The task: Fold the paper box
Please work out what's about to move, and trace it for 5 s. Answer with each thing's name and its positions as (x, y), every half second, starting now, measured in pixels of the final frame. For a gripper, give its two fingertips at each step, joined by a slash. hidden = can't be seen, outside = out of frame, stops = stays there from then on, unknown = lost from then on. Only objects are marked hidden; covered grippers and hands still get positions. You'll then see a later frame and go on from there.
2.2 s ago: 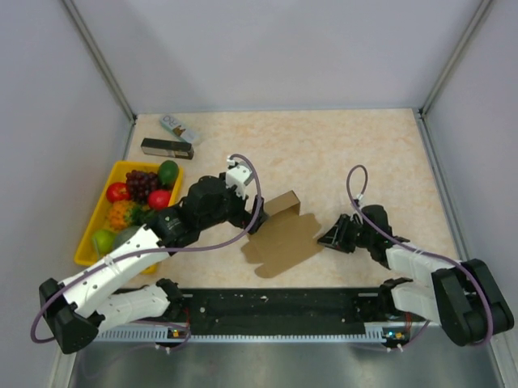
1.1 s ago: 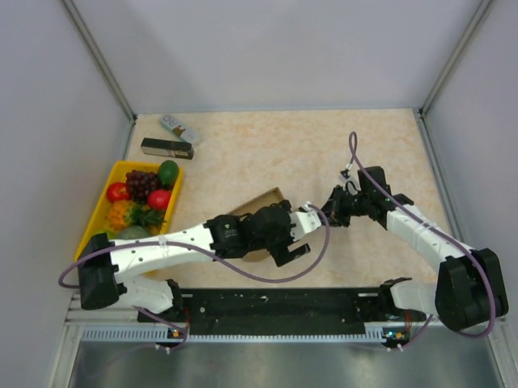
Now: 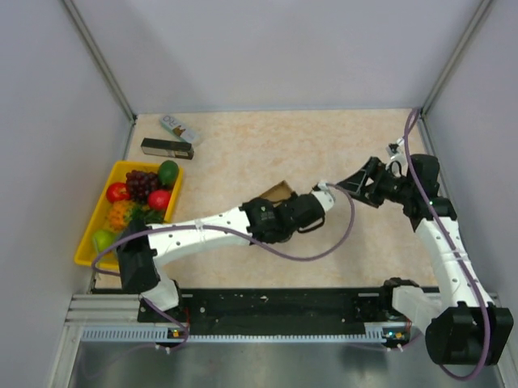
brown cardboard box: (275, 207) (267, 213) (267, 226) (260, 226) (268, 220) (274, 217) (277, 214) (280, 208) (282, 202) (282, 197) (282, 197)
robot's left gripper: (284, 212)/(284, 212) (278, 187)/(278, 187) (283, 192)/(283, 192) (270, 194)/(270, 194) (266, 187)/(266, 187) (271, 185)/(271, 185) (265, 193)/(276, 177) (228, 183)/(251, 177) (231, 193)/(251, 199) (229, 175)/(251, 187) (239, 182)/(246, 189)
robot's right gripper: (336, 186)/(347, 194) (316, 217)/(330, 216) (295, 234)/(312, 224) (293, 222)/(315, 212) (285, 226)/(303, 221) (282, 228)/(305, 221) (308, 217)/(308, 217) (319, 205)/(319, 205) (314, 193)/(314, 193) (318, 183)/(318, 183) (316, 183)/(316, 183)

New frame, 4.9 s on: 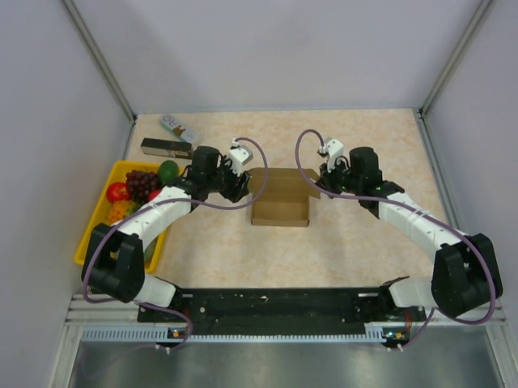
brown cardboard box: (282, 197) (282, 197) (281, 197) (281, 196) (281, 196) (281, 198) (283, 199) (284, 201) (286, 203) (287, 210) (286, 220)
robot's left gripper: (238, 183)/(248, 192) (242, 180)/(244, 182) (242, 182)/(246, 184) (244, 183)/(247, 185) (250, 185)/(250, 185) (252, 187)/(252, 187) (254, 190)/(254, 190) (254, 195)/(254, 195) (258, 198)/(258, 198) (258, 209)/(258, 209) (256, 215)/(256, 215)
robot's right gripper: (316, 183)/(316, 183) (315, 184)/(318, 181) (315, 184)/(321, 181) (318, 188)/(319, 187) (315, 190)/(315, 190) (313, 192)/(314, 192) (315, 192)/(315, 192) (314, 193)/(314, 193) (314, 196)/(314, 196) (314, 207)/(314, 207) (314, 211)/(322, 210)

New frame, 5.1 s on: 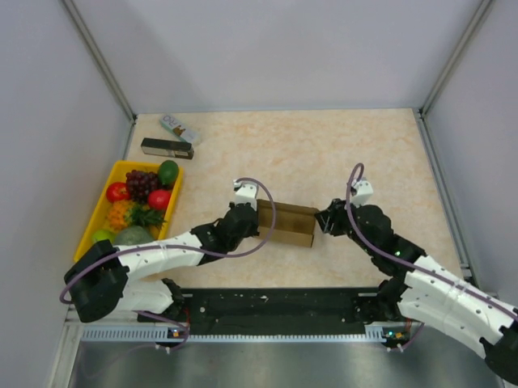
brown cardboard box: (286, 223) (286, 227) (285, 232) (282, 236) (279, 237) (279, 240) (278, 241) (281, 239) stops
robot's left gripper: (256, 216)/(256, 216) (255, 219)/(255, 219) (254, 221)/(254, 221) (238, 239)/(251, 242) (236, 247)/(244, 250) (258, 225)/(258, 225) (263, 232)/(263, 232) (264, 232)/(264, 232) (251, 223)/(264, 226) (237, 233)/(255, 237) (242, 234)/(259, 240)
robot's right gripper: (315, 214)/(325, 212) (291, 198)/(304, 199) (275, 209)/(280, 212) (270, 221)/(273, 223) (271, 227)/(274, 228) (273, 235)/(276, 236) (274, 236)/(275, 237) (283, 236)/(286, 236) (291, 241)/(295, 241) (299, 245)/(315, 239) (300, 251)/(316, 245)

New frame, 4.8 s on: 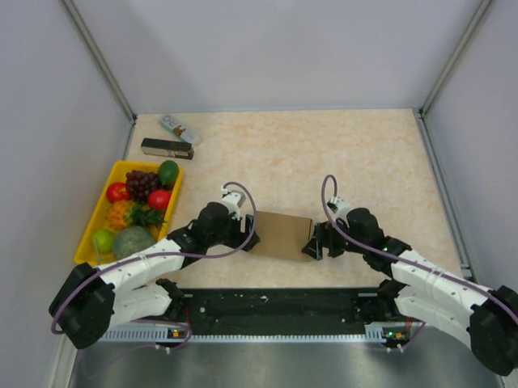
robot's left gripper: (241, 233)/(259, 239) (248, 236)/(264, 241) (249, 235)/(264, 238) (245, 242)/(262, 244) (237, 241)/(254, 241) (247, 240)/(254, 241) (253, 236)/(253, 236) (247, 241)/(254, 242) (231, 232)/(245, 233) (211, 227)/(226, 225) (213, 232)/(228, 230)
robot's right gripper: (303, 249)/(320, 243) (295, 249)/(308, 244) (296, 243)/(308, 244) (302, 242)/(319, 242) (306, 245)/(321, 246) (307, 243)/(314, 244) (307, 241)/(307, 241) (307, 239)/(314, 238) (297, 245)/(309, 234) (283, 271)/(286, 253) (285, 263)/(286, 252)

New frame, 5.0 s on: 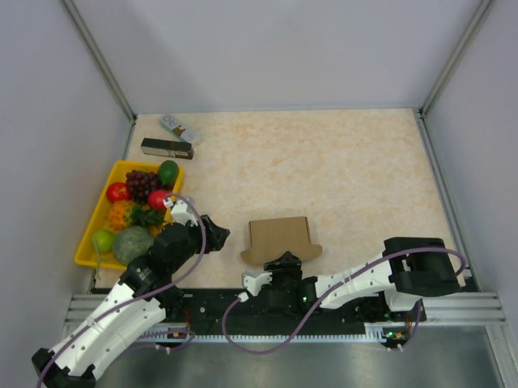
brown cardboard box: (280, 240) (280, 238) (280, 235) (279, 237) (280, 239) (284, 237) (288, 234) (290, 233) (290, 233) (291, 224) (286, 214)
robot's left gripper: (213, 232)/(228, 231) (214, 232)/(228, 230) (216, 235)/(233, 232) (221, 238)/(239, 235) (228, 246)/(243, 239) (241, 247)/(254, 239) (247, 240)/(259, 232) (251, 236)/(264, 230) (263, 235)/(271, 228) (263, 239)/(267, 233) (262, 226)/(265, 221)
robot's right gripper: (285, 263)/(286, 252) (282, 256)/(282, 254) (283, 251)/(283, 250) (282, 253)/(282, 252) (283, 258)/(283, 257) (291, 252)/(291, 251) (292, 250)/(292, 250) (292, 249)/(293, 249) (293, 249)/(293, 248) (292, 250)/(293, 248) (289, 258)/(300, 236)

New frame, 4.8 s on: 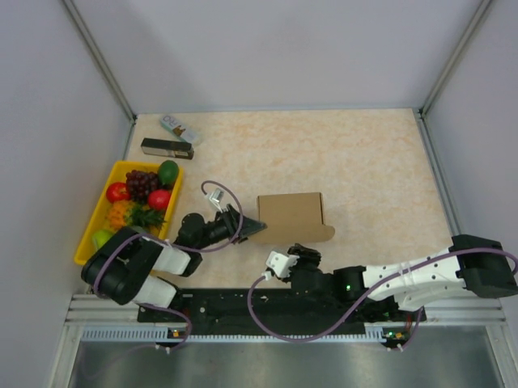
brown cardboard box: (291, 218) (277, 207) (263, 214) (269, 218) (266, 220) (265, 224) (267, 225) (268, 226) (270, 226) (270, 226) hidden
robot's left gripper: (263, 228)/(266, 224) (248, 219)/(253, 213) (233, 225)/(240, 219) (238, 229)/(243, 223) (237, 235)/(241, 224) (239, 237)/(243, 223) (239, 239)/(242, 224) (239, 240)/(242, 225) (240, 241)/(243, 226) (238, 245)/(244, 219) (202, 214)/(218, 199)
robot's right gripper: (290, 254)/(296, 244) (287, 250)/(309, 227) (305, 207)/(328, 204) (303, 219)/(306, 234) (314, 196)/(327, 192) (268, 252)/(278, 218) (272, 246)/(275, 217) (267, 239)/(269, 214) (265, 238)/(266, 218) (268, 237)/(268, 223) (281, 238)/(282, 223)

